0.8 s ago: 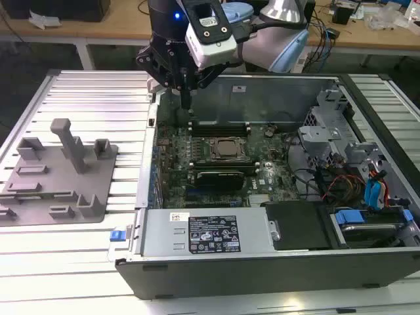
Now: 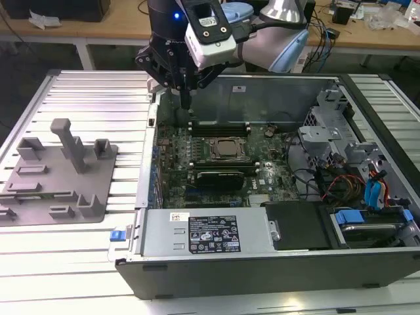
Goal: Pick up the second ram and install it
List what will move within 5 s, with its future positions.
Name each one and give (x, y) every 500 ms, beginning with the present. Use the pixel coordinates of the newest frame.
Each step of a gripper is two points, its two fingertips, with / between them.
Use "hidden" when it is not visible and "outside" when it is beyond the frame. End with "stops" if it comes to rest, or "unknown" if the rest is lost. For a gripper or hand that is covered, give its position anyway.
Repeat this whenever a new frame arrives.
gripper: (185, 116)/(185, 116) (179, 116)/(179, 116) (170, 116)/(170, 116) (160, 116)/(160, 116) (152, 116)/(152, 116) (145, 116)/(145, 116) (137, 116)/(137, 116) (126, 116)/(126, 116) (119, 117)/(119, 117) (108, 119)/(108, 119) (92, 121)/(92, 121)

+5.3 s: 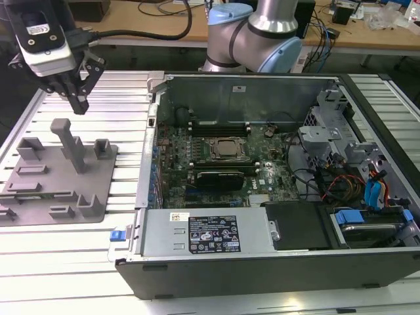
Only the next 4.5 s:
gripper: (86, 121)/(86, 121) (76, 122)/(76, 122) (65, 122)/(65, 122) (55, 123)/(55, 123) (44, 125)/(44, 125) (34, 126)/(34, 126) (26, 127)/(26, 127) (18, 129)/(18, 129) (12, 133)/(12, 133) (11, 139)/(11, 139)

